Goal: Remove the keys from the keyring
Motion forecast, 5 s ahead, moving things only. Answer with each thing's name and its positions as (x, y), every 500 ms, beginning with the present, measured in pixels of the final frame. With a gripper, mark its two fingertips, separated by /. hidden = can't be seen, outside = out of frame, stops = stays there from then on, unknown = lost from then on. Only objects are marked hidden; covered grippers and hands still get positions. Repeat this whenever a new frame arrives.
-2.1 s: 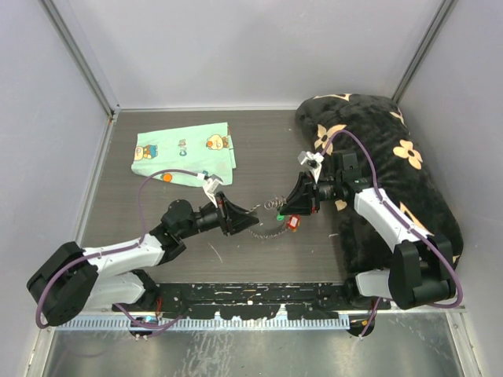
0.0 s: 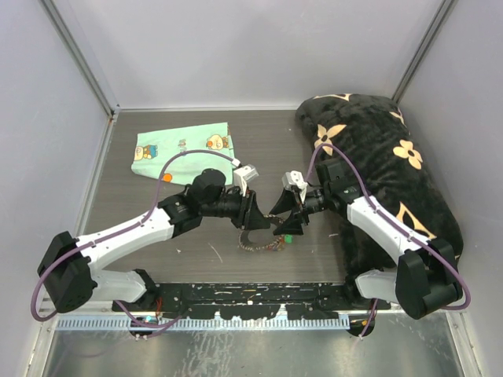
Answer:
large metal keyring with red-tagged keys: (261, 234) (259, 232) (257, 231) (255, 229) (254, 227) (252, 225) (250, 224) (248, 222) (246, 220) (246, 218) (249, 216)
key with green tag: (288, 238) (285, 237) (283, 235) (281, 234) (279, 232) (276, 231) (274, 229) stops
robot's left gripper: (266, 222)/(269, 225) (268, 223)/(271, 225) (268, 222)/(272, 224) (242, 216)/(254, 230) (241, 221)/(251, 236) (257, 232)/(263, 240) (262, 235)/(264, 238) (256, 234)/(257, 236) (244, 218)/(246, 219) (238, 205)/(240, 207) (245, 207)/(246, 209)
robot's right gripper: (273, 232)/(269, 214) (273, 231)/(270, 217) (272, 223)/(272, 222) (274, 226)/(274, 225) (276, 229)/(276, 228) (277, 229)/(276, 228) (277, 230)/(277, 229) (280, 230)/(277, 217) (288, 220)/(287, 202) (284, 230)/(281, 211) (280, 233)/(276, 216)

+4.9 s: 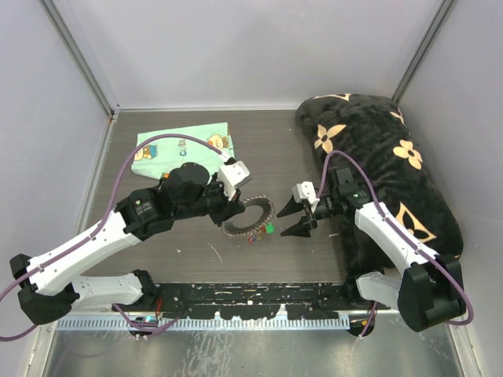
key with green tag: (270, 228) (279, 225) (278, 225) (277, 226) (278, 227) (278, 226) (276, 225) (276, 223) (277, 223) stops
robot's right gripper: (281, 233)/(277, 216) (280, 231)/(277, 217) (279, 227)/(278, 220) (279, 225)/(279, 223) (280, 229)/(278, 219) (280, 225)/(279, 221) (280, 222)/(279, 218) (280, 225)/(278, 214) (277, 226)/(276, 212) (276, 225)/(275, 216) (277, 221)/(276, 220)

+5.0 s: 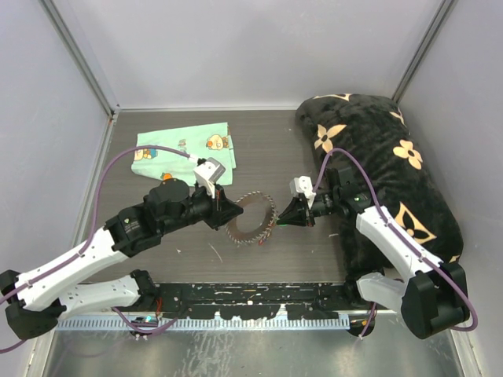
large metal keyring with red-tagged keys: (251, 218) (251, 218) (254, 220) (255, 225) (256, 228) (259, 226) (268, 226) (269, 225) (269, 223) (271, 222) (274, 221)
key with green tag: (281, 222) (283, 224) (284, 225) (286, 224) (287, 222) (290, 218) stops
robot's left gripper: (240, 207)/(241, 208) (239, 206)/(241, 208) (245, 210)/(246, 212) (241, 215)/(243, 217) (243, 219)/(244, 221) (241, 217)/(243, 218) (242, 218)/(251, 224) (235, 219)/(244, 226) (268, 237)/(276, 246) (271, 225)/(278, 238) (273, 218)/(277, 226)
robot's right gripper: (277, 221)/(277, 220) (279, 223)/(279, 222) (280, 225)/(280, 224) (281, 223)/(281, 222) (282, 223)/(282, 222) (285, 215)/(285, 214) (287, 213)/(287, 212) (288, 213)/(288, 212) (288, 215)/(288, 214) stops

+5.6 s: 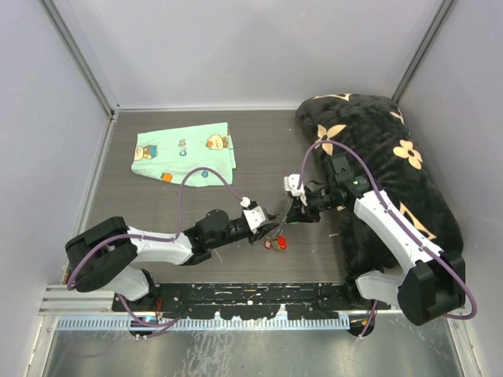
large metal keyring with red-tagged keys: (277, 221) (277, 221) (277, 221) (274, 225) (269, 228) (266, 229) (261, 233) (261, 236) (265, 237) stops
robot's left gripper: (276, 217)/(279, 224) (280, 219)/(282, 225) (283, 221)/(284, 222) (275, 220)/(276, 221) (270, 217)/(271, 218) (267, 220)/(268, 221) (269, 218)/(271, 221) (252, 223)/(257, 230) (262, 227)/(266, 233) (271, 226)/(275, 232) (276, 223)/(278, 228)

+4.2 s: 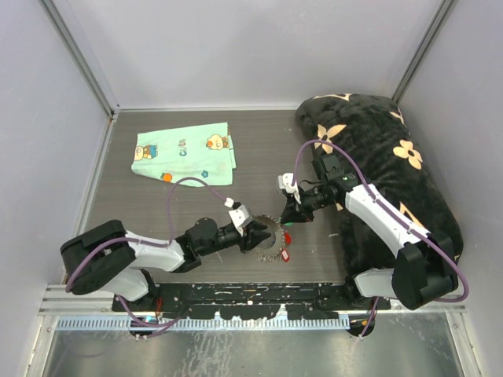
large metal keyring with red-tagged keys: (266, 238) (266, 239) (266, 240) (266, 240) (266, 240) (268, 238) (269, 235) (268, 229) stops
robot's left gripper: (267, 227)/(271, 233) (273, 225)/(276, 230) (276, 221)/(278, 225) (277, 222)/(278, 224) (278, 222)/(279, 223) (276, 219)/(277, 220) (274, 218)/(274, 219) (272, 218)/(272, 219) stops

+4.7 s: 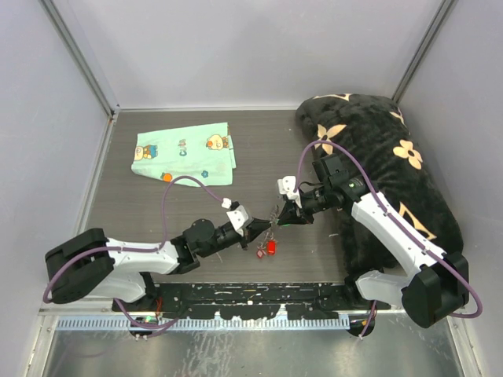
large metal keyring with red-tagged keys: (270, 229) (269, 228) (268, 231) (267, 234) (266, 237) (266, 237) (267, 237) (275, 219) (278, 227) stops
robot's left gripper: (269, 221)/(270, 222) (272, 221)/(272, 222) (269, 221)/(269, 222) (268, 223)/(269, 224) (258, 221)/(264, 229) (250, 221)/(256, 231) (255, 231)/(261, 239) (253, 228)/(259, 241) (257, 230)/(261, 241) (268, 227)/(271, 235) (266, 221)/(270, 228)
robot's right gripper: (278, 222)/(278, 221) (279, 223)/(278, 221) (279, 223)/(279, 222) (279, 226)/(279, 225) (279, 227)/(279, 225) (280, 226)/(280, 225) (284, 228)/(283, 227) (283, 207)/(282, 206) (281, 209)/(280, 208) (281, 212)/(281, 211) (282, 213)/(281, 212)

